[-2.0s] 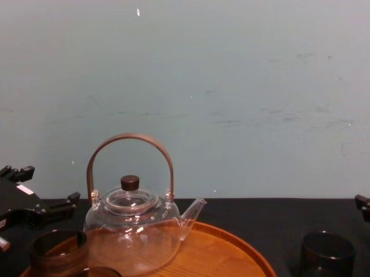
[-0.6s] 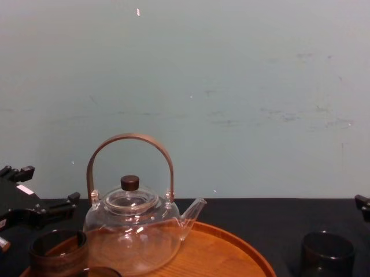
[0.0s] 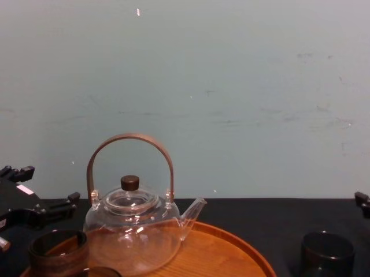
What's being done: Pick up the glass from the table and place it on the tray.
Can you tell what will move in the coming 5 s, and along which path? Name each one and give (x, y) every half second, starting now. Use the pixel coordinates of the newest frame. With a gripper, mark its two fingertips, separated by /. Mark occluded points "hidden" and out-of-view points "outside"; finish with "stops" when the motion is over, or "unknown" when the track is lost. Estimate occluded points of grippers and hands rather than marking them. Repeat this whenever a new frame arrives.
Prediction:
right gripper: (357, 198)/(369, 234) (360, 190)/(369, 226) outside outside outside outside outside outside outside outside outside

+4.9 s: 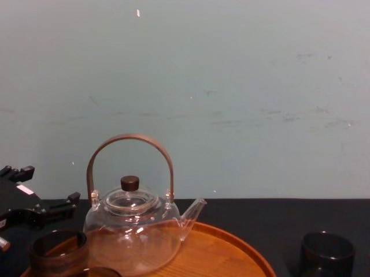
dark tinted glass: hidden hidden hidden hidden hidden hidden (365, 270) (336, 265) (286, 256) (236, 247) (213, 263)
right gripper: outside outside outside outside outside outside outside outside outside (245, 214)/(223, 257) (220, 241)/(203, 269)

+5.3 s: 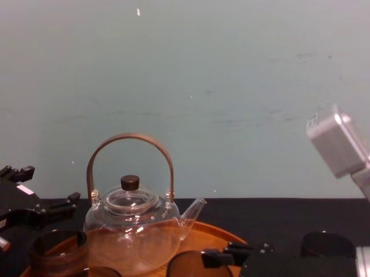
dark tinted glass: (199, 272) (197, 275) (195, 276) (193, 276) stops
right gripper: (205, 258)/(191, 276) (202, 270)/(190, 276) (203, 270)/(190, 276) (203, 270)/(190, 276) (213, 268)/(201, 276) (260, 262)/(251, 276) (306, 255)/(302, 276) (331, 251)/(321, 274) (350, 248)/(333, 272) (369, 245)/(345, 269) (358, 244)/(331, 268)

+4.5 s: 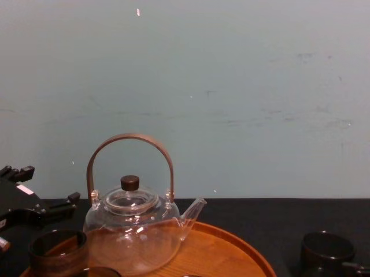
dark tinted glass: (327, 260) (325, 259) (324, 259) (323, 259) (323, 259) (323, 258) (315, 247) (295, 219) (254, 218) (228, 228) (222, 245)
right gripper: (369, 245)/(345, 269) (358, 244)/(331, 268) (347, 243)/(317, 267) (338, 242)/(306, 266) (337, 243)/(306, 265) (336, 243)/(307, 263) (329, 229)/(300, 250) (309, 199)/(283, 220) (268, 195)/(242, 220) (242, 206)/(216, 232) (236, 222)/(210, 250)

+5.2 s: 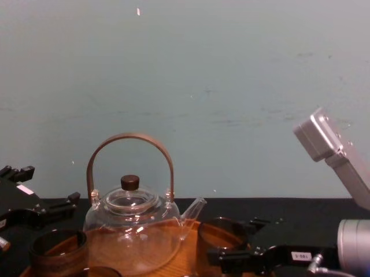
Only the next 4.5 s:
dark tinted glass: (221, 251) (222, 257) stops
right gripper: (236, 228)/(210, 256) (235, 234)/(209, 264) (238, 235)/(209, 268) (259, 230)/(232, 264) (279, 225)/(255, 260) (300, 220)/(277, 256) (324, 218)/(317, 269) (340, 220)/(343, 276) (341, 224)/(347, 276) (341, 223)/(347, 276)

